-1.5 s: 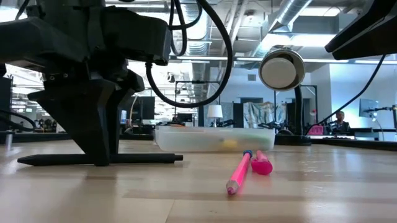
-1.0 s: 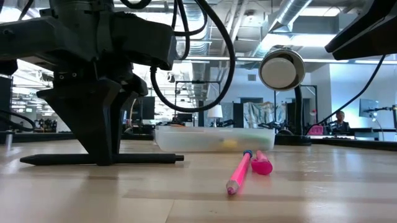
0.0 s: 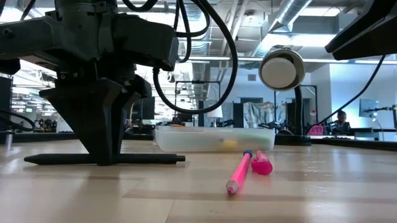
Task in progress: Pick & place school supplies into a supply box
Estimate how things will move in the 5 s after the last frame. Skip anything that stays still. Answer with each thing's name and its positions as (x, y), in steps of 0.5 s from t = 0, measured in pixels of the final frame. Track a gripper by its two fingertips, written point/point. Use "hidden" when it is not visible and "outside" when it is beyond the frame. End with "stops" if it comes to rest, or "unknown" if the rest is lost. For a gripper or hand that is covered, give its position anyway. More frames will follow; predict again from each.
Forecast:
black pen: (105, 159) (123, 145) (141, 130) (162, 117) (196, 109) hidden hidden hidden hidden hidden hidden
pink highlighter: (261, 164) (261, 164) (261, 164) (261, 164) (261, 164) (261, 164) (261, 164) (261, 164) (261, 164) (262, 164) (272, 161)
pink pencil with blue eraser: (239, 173) (239, 173) (239, 173) (239, 173) (239, 173) (239, 173) (239, 173) (239, 173) (239, 173) (239, 173) (216, 170)
robot's left gripper: (115, 164)/(110, 166) (113, 165)/(112, 165) (116, 159)/(115, 160) (168, 111)/(168, 112) (199, 105)/(200, 105) (206, 109)/(206, 110) (197, 98)/(197, 101) (158, 69)/(155, 76) (122, 57)/(121, 65) (119, 61)/(118, 70) (119, 61)/(119, 69)
robot's right gripper: (334, 58)/(327, 51) (334, 58)/(327, 51) (334, 58)/(327, 51) (334, 58)/(327, 52) (334, 58)/(327, 51) (334, 58)/(327, 51) (324, 76)/(316, 69) (304, 94)/(282, 90) (282, 89)/(264, 88) (274, 154)/(255, 147) (275, 163)/(259, 158)

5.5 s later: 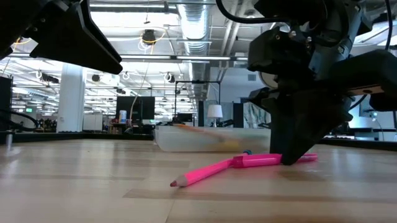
pink highlighter: (275, 160) (280, 159) (280, 159) (286, 159) (288, 159) (288, 159) (299, 160) (299, 151) (288, 132) (260, 114) (231, 108)
pink pencil with blue eraser: (210, 170) (189, 165) stops
robot's right gripper: (292, 171)/(282, 168) (297, 174)/(294, 173) (301, 175)/(294, 173) (307, 176)/(305, 176) (310, 176)/(308, 176) (311, 176)/(308, 176) (310, 167)/(307, 167) (310, 152)/(307, 152) (297, 133)/(295, 133) (261, 109)/(260, 109) (229, 110)/(228, 109)

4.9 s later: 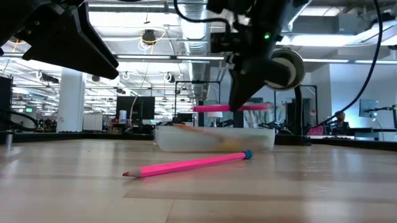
pink pencil with blue eraser: (189, 165) (189, 165) (189, 165) (189, 165) (189, 165) (189, 165) (189, 165) (187, 164) (187, 162) (196, 161) (201, 160)
robot's left gripper: (116, 66)/(115, 75) (118, 63)/(117, 72) (121, 65)/(120, 73) (134, 67)/(133, 76) (154, 85)/(155, 93) (214, 111)/(218, 111) (227, 147)/(232, 149) (216, 165)/(219, 170) (179, 182)/(173, 189) (165, 186)/(163, 189) (174, 177)/(172, 179)
robot's right gripper: (234, 109)/(233, 109) (219, 111)/(219, 110) (219, 109)/(217, 106) (232, 53)/(226, 53) (291, 8)/(283, 11) (316, 11)/(306, 15) (322, 17)/(311, 20) (322, 17)/(311, 20) (322, 17)/(311, 20) (323, 17)/(312, 20) (324, 25)/(313, 29)

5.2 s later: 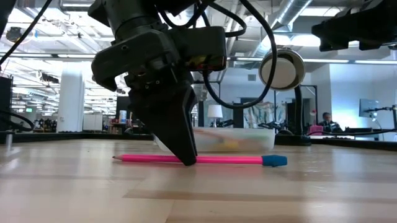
pink pencil with blue eraser: (201, 160) (201, 160) (201, 160) (202, 159) (202, 159) (202, 159) (207, 143) (212, 92) (210, 104) (208, 120) (209, 123)
robot's left gripper: (180, 175)/(177, 178) (196, 169)/(193, 173) (209, 164)/(207, 167) (208, 163)/(207, 166) (207, 164)/(206, 165) (203, 165)/(203, 166) (210, 148)/(210, 148) (217, 95)/(217, 96) (216, 105)/(216, 105) (211, 120)/(212, 121) (212, 120)/(212, 121)
robot's right gripper: (324, 25)/(313, 29) (324, 25)/(313, 29) (324, 25)/(313, 29) (324, 25)/(313, 29) (324, 25)/(313, 29) (324, 35)/(312, 38) (321, 49)/(310, 51) (321, 51)/(310, 53) (322, 53)/(311, 56) (322, 57)/(311, 59) (313, 59)/(303, 62)

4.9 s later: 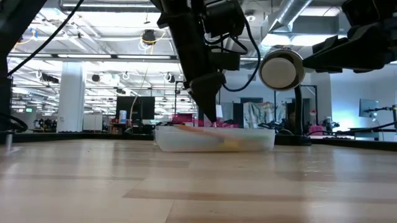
translucent supply box with hinged lid: (215, 139) (215, 139) (215, 139) (215, 139) (215, 139) (211, 139) (197, 139) (180, 139) (157, 140) (135, 140) (133, 140)
robot's left gripper: (212, 120)/(212, 121) (198, 104)/(199, 109) (177, 108)/(177, 112) (176, 121)/(177, 124) (167, 130)/(167, 132) (157, 134)/(156, 136) (142, 137)/(141, 139) (129, 140)/(125, 140) (109, 141)/(104, 141) (91, 143)/(83, 142) (110, 142)/(103, 140)
robot's right gripper: (313, 60)/(304, 62) (303, 45)/(295, 49) (267, 57)/(262, 61) (213, 85)/(214, 87) (199, 95)/(202, 96) (200, 92)/(202, 93) (199, 91)/(202, 92) (199, 88)/(202, 89) (199, 83)/(201, 84) (199, 82)/(201, 83) (206, 74)/(210, 73)

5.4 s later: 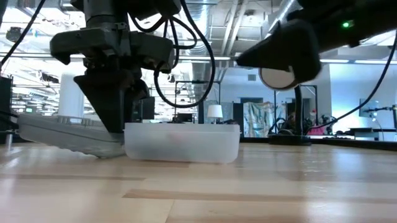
translucent supply box with hinged lid: (132, 140) (142, 140) (147, 139) (147, 139) (147, 139) (147, 139) (147, 139) (147, 139) (146, 139) (148, 135) (152, 129)
robot's left gripper: (125, 140)/(118, 139) (142, 136)/(135, 135) (149, 134)/(143, 134) (140, 110)/(134, 112) (82, 98)/(75, 99) (61, 135)/(52, 138) (63, 147)/(54, 150) (78, 144)/(69, 148) (85, 142)/(77, 145) (88, 141)/(79, 144) (96, 123)/(88, 124)
robot's right gripper: (235, 61)/(238, 58) (268, 101)/(267, 97) (267, 126)/(265, 121) (263, 130)/(261, 125) (272, 143)/(269, 138) (270, 146)/(267, 142) (267, 152)/(262, 150) (260, 151)/(254, 148) (248, 161)/(243, 157) stops

